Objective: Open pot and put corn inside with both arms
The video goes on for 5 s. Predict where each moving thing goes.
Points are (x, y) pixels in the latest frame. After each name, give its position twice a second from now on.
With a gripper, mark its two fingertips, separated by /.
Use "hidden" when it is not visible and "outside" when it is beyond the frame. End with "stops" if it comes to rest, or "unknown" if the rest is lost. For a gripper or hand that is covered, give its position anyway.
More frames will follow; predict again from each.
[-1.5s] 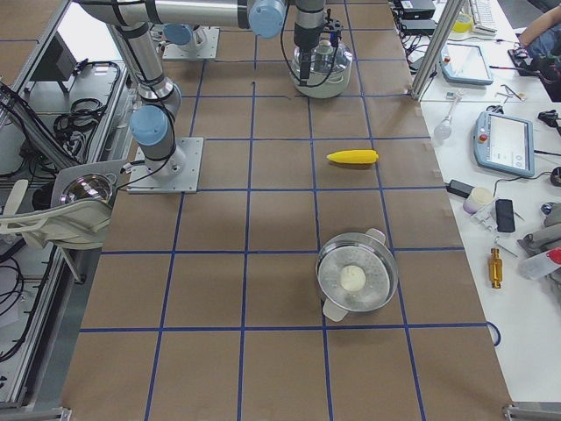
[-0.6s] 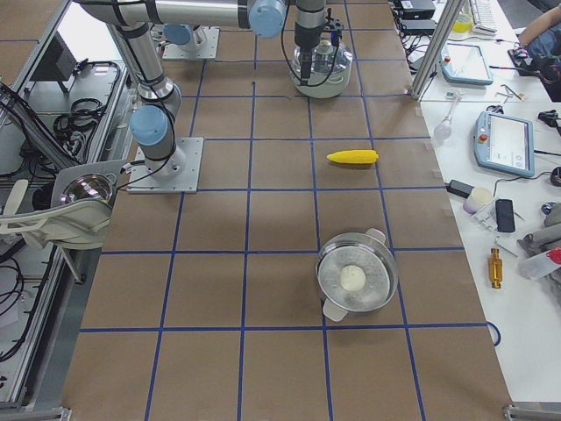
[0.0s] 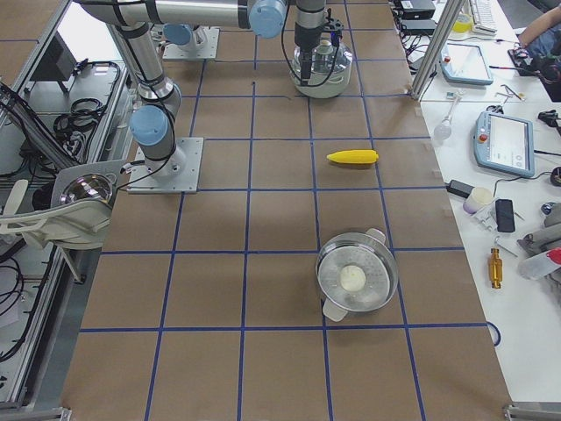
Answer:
left gripper: (305, 21)/(305, 16) (305, 21)/(305, 16) (305, 21)/(305, 16) (305, 21)/(305, 16) (305, 21)/(305, 16) (308, 22)/(308, 17) (312, 24)/(312, 18) (319, 31)/(319, 26) (327, 39)/(327, 34) (326, 45)/(326, 39) (325, 50)/(325, 45)
right gripper: (303, 86)/(303, 79) (303, 86)/(303, 79) (303, 86)/(303, 79) (303, 86)/(303, 79) (303, 86)/(303, 79) (303, 86)/(303, 79) (302, 86)/(302, 79) (321, 107)/(321, 100) (340, 130)/(340, 122) (348, 146)/(348, 138) (357, 162)/(356, 154)

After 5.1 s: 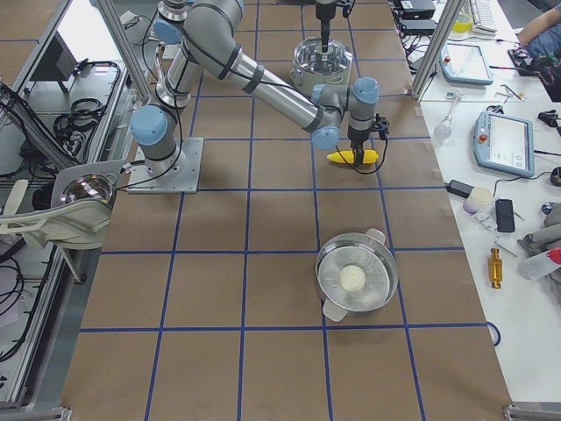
yellow corn cob: (353, 157) (353, 157) (353, 157) (349, 138) (340, 101) (331, 64) (325, 48) (324, 54) (322, 60) (321, 65) (321, 68)
glass pot lid: (323, 54) (325, 46) (327, 37) (325, 31) (319, 26) (313, 22) (307, 23) stops
left gripper: (324, 51)/(324, 46) (326, 42)/(326, 38) (328, 34)/(328, 31) (326, 27)/(326, 25) (319, 23)/(319, 20) (313, 18)/(313, 16) (308, 20)/(308, 17) stops
right gripper: (359, 166)/(358, 157) (359, 164)/(358, 156) (359, 163)/(358, 156) (354, 143)/(354, 137) (344, 107)/(344, 100) (335, 70)/(335, 64) (328, 54)/(328, 49) (326, 61)/(326, 55) (324, 68)/(324, 61) (326, 59)/(326, 53) (328, 53)/(328, 47)

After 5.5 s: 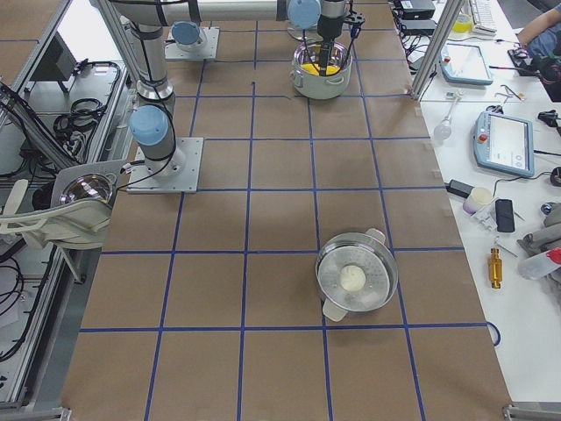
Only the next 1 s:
right gripper: (323, 75)/(323, 68) (305, 81)/(305, 74) (302, 80)/(302, 73)

